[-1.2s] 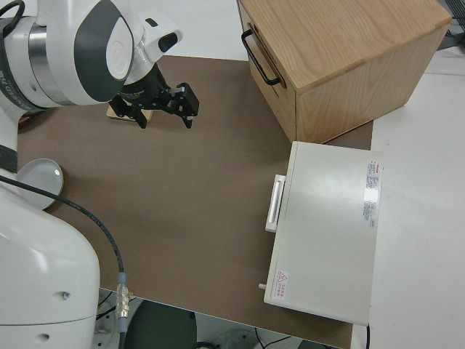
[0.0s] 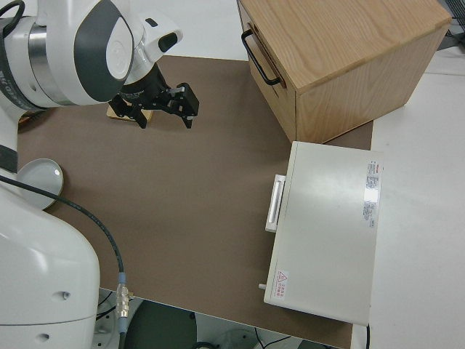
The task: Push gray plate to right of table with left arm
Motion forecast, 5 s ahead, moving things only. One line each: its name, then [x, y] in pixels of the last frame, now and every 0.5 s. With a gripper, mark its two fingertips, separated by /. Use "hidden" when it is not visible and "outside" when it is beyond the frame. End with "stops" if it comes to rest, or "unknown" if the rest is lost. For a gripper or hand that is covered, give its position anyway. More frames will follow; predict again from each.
gray plate: [39, 185] [39, 185] [39, 185] [39, 185] [39, 185] [39, 185] [48, 184] [61, 184] [85, 186] [115, 190] [148, 193]
left gripper: outside outside [15, 179]/[9, 189] [20, 181]/[16, 187] [21, 181]/[18, 186] [20, 182]/[19, 186] [28, 182]/[26, 185] [40, 183]/[38, 186] [62, 187]/[60, 190] [91, 192]/[89, 195] [124, 197]/[121, 201]

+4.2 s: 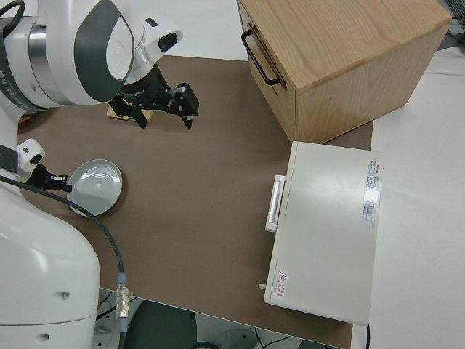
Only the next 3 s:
gray plate: [94, 188] [128, 191] [162, 194] [175, 196] stops
left gripper: [71, 189]/[69, 192] [104, 194]/[102, 197] [137, 199]/[134, 203] [146, 193]/[137, 198] [141, 180]/[120, 187] [99, 165]/[77, 172] [44, 149]/[23, 156]

